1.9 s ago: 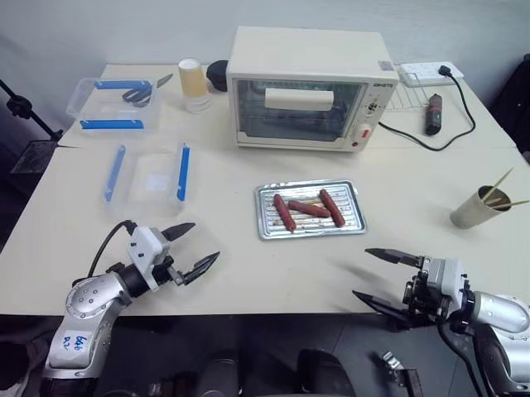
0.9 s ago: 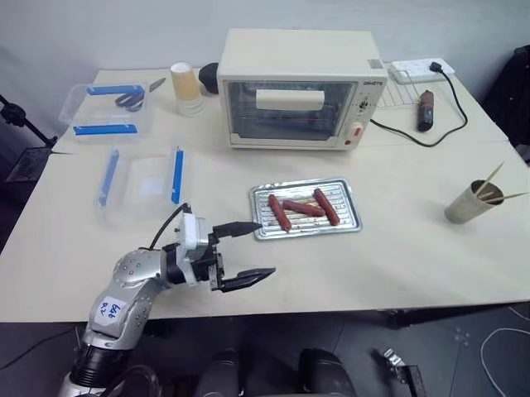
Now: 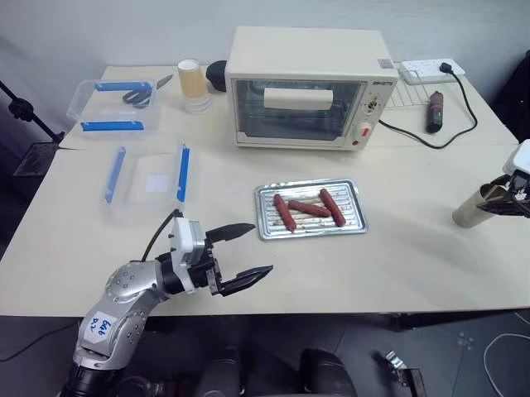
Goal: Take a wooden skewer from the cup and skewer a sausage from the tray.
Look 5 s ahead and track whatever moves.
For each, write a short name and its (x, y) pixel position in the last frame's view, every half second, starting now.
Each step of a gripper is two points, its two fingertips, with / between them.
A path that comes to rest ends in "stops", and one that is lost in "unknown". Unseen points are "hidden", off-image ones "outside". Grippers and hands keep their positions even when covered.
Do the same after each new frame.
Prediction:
wooden skewer: (499, 207) (499, 207) (499, 205) (498, 203) (509, 184) (523, 161) (389, 182) (316, 197) (300, 198) (287, 194) (226, 221)
left gripper: (256, 226)/(273, 265) (255, 225)/(272, 265) (255, 225)/(273, 265) (256, 226)/(273, 266) (255, 225)/(273, 265) (254, 223)/(272, 263) (267, 195)/(284, 237) (290, 182)/(309, 222) (301, 193)/(306, 206) (285, 193)/(290, 200) (229, 218)/(234, 223)
right gripper: (489, 184)/(475, 206) (485, 189)/(478, 206) (486, 191)/(481, 203) (487, 194)/(484, 201) outside outside (383, 175)/(385, 180) (345, 178)/(346, 184) (329, 181)/(330, 187) (336, 193)/(338, 210) (378, 226)/(371, 255)

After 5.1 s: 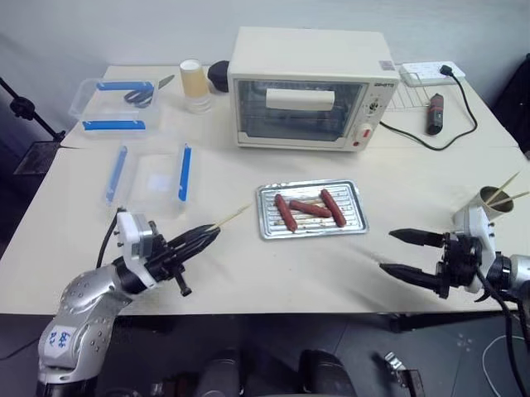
wooden skewer: (212, 228) (208, 230) (210, 231) (212, 227) (213, 225) (213, 225) (214, 226) (233, 238) (258, 245) stops
red sausage: (332, 208) (332, 208) (332, 208) (329, 203) (326, 206) (325, 208) (325, 208) (335, 209) (321, 230) stops
left gripper: (216, 224)/(220, 229) (211, 227)/(216, 232) (214, 227)/(219, 232) (217, 222)/(222, 227) (218, 221)/(223, 226) (218, 221)/(223, 226) (219, 222)/(224, 227) (237, 235)/(240, 241) (258, 243)/(260, 250) stops
right gripper: (388, 233)/(379, 265) (347, 188)/(333, 220) (344, 197)/(328, 222) (342, 198)/(334, 214) (324, 195)/(320, 222) (316, 201)/(319, 222) (316, 202)/(319, 222) (325, 204)/(326, 215) (308, 226)/(310, 237) stops

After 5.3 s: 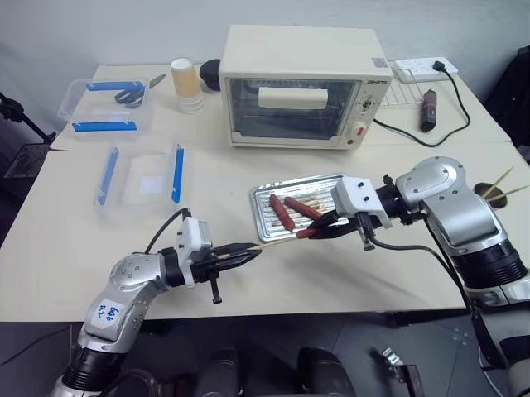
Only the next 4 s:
wooden skewer: (260, 246) (264, 243) (273, 243) (287, 239) (296, 234) (288, 235) (269, 231) (159, 175) (124, 163)
red sausage: (321, 232) (324, 232) (323, 234) (328, 232) (334, 227) (326, 229) (307, 226) (183, 146) (130, 137)
left gripper: (259, 244)/(262, 251) (263, 241)/(265, 247) (272, 241)/(274, 248) (286, 236)/(288, 242) (295, 231)/(297, 237) (287, 231)/(289, 237) (267, 227)/(269, 234) (157, 177)/(162, 180) (122, 165)/(129, 165)
right gripper: (307, 227)/(309, 238) (310, 227)/(311, 239) (309, 229)/(310, 240) (314, 227)/(316, 239) (319, 222)/(320, 233) (314, 215)/(320, 240) (314, 207)/(323, 246) (342, 178)/(337, 222) (354, 161)/(331, 206)

